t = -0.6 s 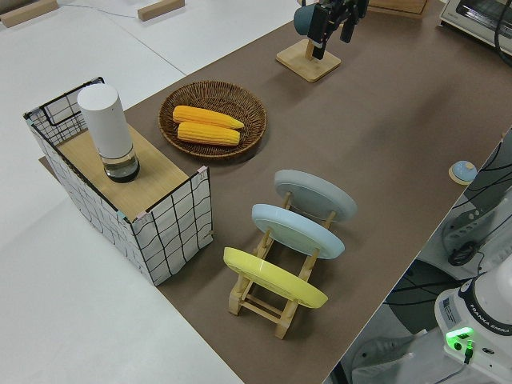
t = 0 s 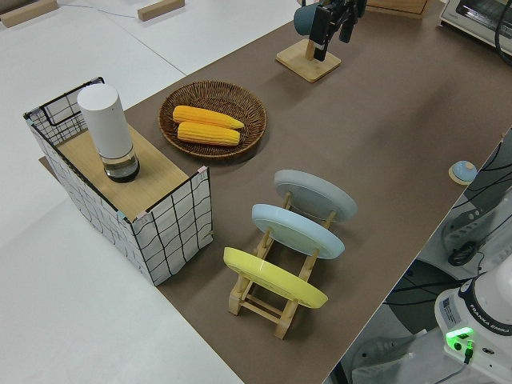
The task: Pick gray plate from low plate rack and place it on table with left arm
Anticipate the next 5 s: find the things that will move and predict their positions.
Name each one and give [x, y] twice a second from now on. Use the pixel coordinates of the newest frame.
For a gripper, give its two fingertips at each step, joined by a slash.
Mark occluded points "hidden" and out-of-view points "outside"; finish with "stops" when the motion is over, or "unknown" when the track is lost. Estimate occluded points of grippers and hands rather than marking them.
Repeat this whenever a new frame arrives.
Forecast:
gray plate: [315, 196] [315, 196] [315, 196] [315, 196] [315, 196] [315, 195] [318, 187] [330, 148] [342, 114] [356, 108] [364, 107]
black robot gripper: [318, 60]/[344, 42] [312, 99]/[335, 79] [305, 137]/[326, 116] [305, 166]/[322, 145] [309, 189]/[322, 169] [313, 205]/[321, 190] [318, 193]/[320, 188] [331, 154]/[333, 150] [344, 119]/[346, 115] [356, 114]/[358, 110] [361, 112]/[364, 108]

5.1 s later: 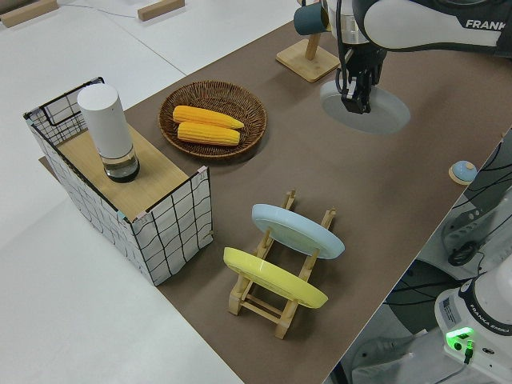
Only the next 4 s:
gray plate: [366, 107] [359, 113] [356, 119] [355, 125] [352, 129] [349, 132] [345, 137] [341, 143] [337, 149]
black robot gripper: [362, 112]/[365, 108] [354, 116]/[357, 112] [351, 122]/[354, 118] [349, 128]/[352, 123] [345, 133]/[355, 120] [341, 137]/[357, 118] [334, 130]/[355, 106] [323, 105]/[346, 82] [312, 80]/[337, 58]

